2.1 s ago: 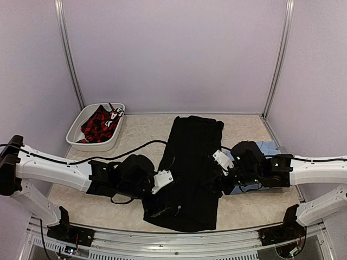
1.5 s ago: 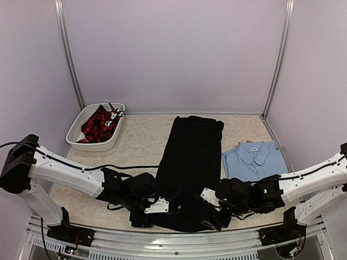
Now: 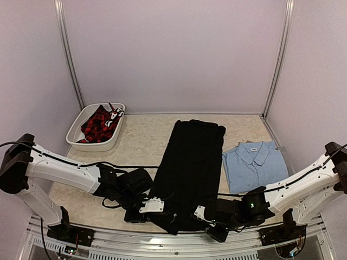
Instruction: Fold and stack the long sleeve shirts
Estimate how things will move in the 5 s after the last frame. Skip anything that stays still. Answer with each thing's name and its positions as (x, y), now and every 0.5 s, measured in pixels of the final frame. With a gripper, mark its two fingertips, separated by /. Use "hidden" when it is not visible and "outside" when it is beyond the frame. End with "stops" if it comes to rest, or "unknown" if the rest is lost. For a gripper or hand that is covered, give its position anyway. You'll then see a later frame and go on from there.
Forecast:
black button-up shirt: (190, 177) (190, 177) (192, 166) (194, 162) stops
robot's left gripper: (150, 220)/(150, 220) (155, 208)/(155, 208) (165, 172)/(165, 172) (176, 155)/(176, 155) (175, 148)/(176, 150) (168, 144)/(171, 147) (180, 140)/(184, 145) (182, 171)/(185, 175) (181, 178)/(186, 182) (177, 165)/(184, 170) (175, 155)/(192, 162)
robot's right gripper: (206, 231)/(206, 231) (205, 221)/(205, 221) (216, 189)/(216, 189) (222, 171)/(222, 171) (220, 168)/(220, 168) (219, 158)/(228, 156) (212, 169)/(223, 165) (205, 182)/(215, 178) (199, 169)/(209, 166) (205, 159)/(216, 158) (202, 156)/(212, 155)

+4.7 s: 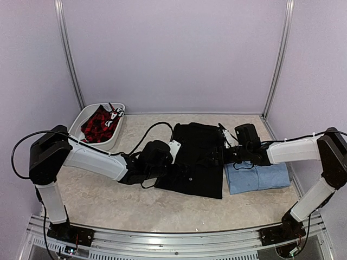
robot's left gripper: (176, 159)/(190, 168) (177, 158)/(194, 167) (186, 154)/(204, 163) (183, 150)/(202, 157) (176, 150)/(195, 157) (172, 134)/(192, 139) (158, 138)/(179, 142) (151, 148)/(173, 153) (163, 142)/(185, 149) (200, 163)/(215, 174) (194, 172)/(209, 183)
robot's right gripper: (204, 157)/(215, 156) (202, 157)/(212, 156) (211, 151)/(223, 151) (218, 159)/(230, 159) (217, 165)/(229, 163) (203, 170)/(213, 166) (190, 160)/(200, 156) (197, 151)/(210, 148) (209, 150)/(226, 144) (219, 153)/(237, 149) (219, 159)/(238, 155)

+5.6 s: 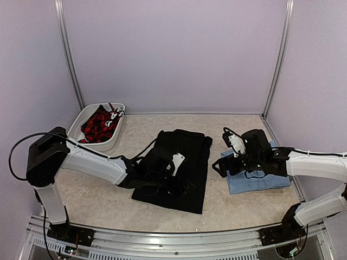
black button-up shirt: (176, 172) (176, 172) (176, 172) (176, 172) (176, 172) (176, 172) (176, 172) (175, 173) (175, 182) (177, 181) (180, 174)
robot's left gripper: (179, 175)/(194, 187) (139, 147)/(157, 150) (125, 149)/(145, 151) (141, 180)/(154, 195) (145, 187)/(149, 209) (137, 186)/(138, 204) (139, 192)/(139, 203) (139, 201)/(139, 201) (137, 214)/(137, 214) (138, 193)/(138, 193) (157, 164)/(157, 164)
robot's right gripper: (213, 166)/(229, 159) (186, 190)/(199, 172) (173, 213)/(178, 193) (191, 220)/(197, 202) (194, 221)/(202, 204) (195, 218)/(201, 205) (195, 216)/(198, 208) (196, 215)/(196, 215) (192, 223)/(192, 222) (200, 200)/(200, 200) (210, 168)/(210, 168)

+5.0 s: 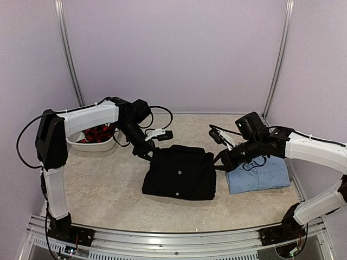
black button-up shirt: (180, 173) (180, 164) (180, 156) (183, 154) (183, 154) (183, 154) (183, 155) (179, 164) (172, 169) (173, 164) (174, 168)
robot's left gripper: (157, 162)/(157, 162) (160, 150)/(160, 150) (164, 133)/(166, 134) (157, 131)/(161, 133) (151, 121)/(161, 126) (141, 127)/(159, 135) (140, 132)/(159, 140) (135, 131)/(155, 139) (123, 130)/(143, 136) (122, 130)/(142, 136) (124, 133)/(145, 139)
robot's right gripper: (210, 166)/(210, 166) (209, 150)/(209, 150) (207, 144)/(207, 144) (211, 142)/(213, 143) (199, 132)/(211, 127) (188, 138)/(196, 133) (186, 146)/(189, 144) (183, 159)/(184, 159) (175, 163)/(175, 162) (180, 145)/(180, 145) (183, 155)/(187, 156)

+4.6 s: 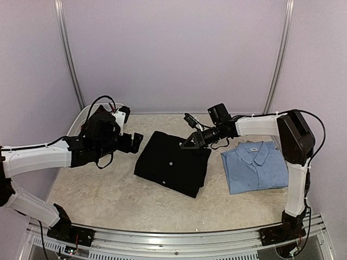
robot's left gripper: (122, 131)/(142, 137) (125, 134)/(145, 140) (148, 149)/(166, 157) (152, 160)/(170, 169) (149, 161)/(169, 168) (152, 144)/(172, 150) (152, 162)/(169, 168) (152, 176)/(166, 183) (153, 176)/(168, 185) (151, 182)/(165, 191) (149, 183)/(163, 192)
robot's right gripper: (181, 148)/(181, 148) (183, 155)/(189, 156) (193, 146)/(201, 144) (191, 161)/(198, 159) (191, 161)/(201, 157) (188, 146)/(200, 141) (181, 144)/(192, 141) (182, 154)/(191, 152) (185, 155)/(193, 153) (186, 149)/(194, 147) (182, 154)/(187, 154)

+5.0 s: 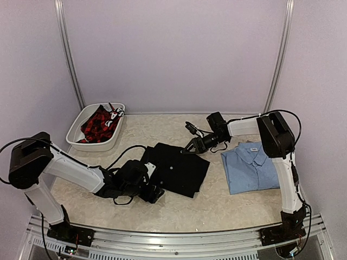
black button-up shirt: (172, 169) (171, 172) (179, 169) (181, 166) (181, 163) (179, 167) (175, 171) (172, 172) (172, 172) (171, 172) (166, 171)
robot's left gripper: (149, 183)/(163, 192) (147, 182)/(162, 191) (145, 180)/(161, 190) (128, 157)/(147, 163) (113, 150)/(132, 152) (106, 150)/(125, 151) (102, 148)/(121, 149) (109, 159)/(127, 156) (132, 178)/(147, 172) (143, 174)/(156, 166) (149, 152)/(161, 147)
robot's right gripper: (183, 153)/(187, 154) (178, 163)/(180, 163) (182, 167)/(183, 167) (205, 118)/(206, 117) (185, 156)/(186, 155) (167, 170)/(172, 163) (152, 193)/(165, 175) (166, 163)/(184, 149) (186, 160)/(201, 156) (185, 179)/(199, 175) (166, 205)/(180, 194)

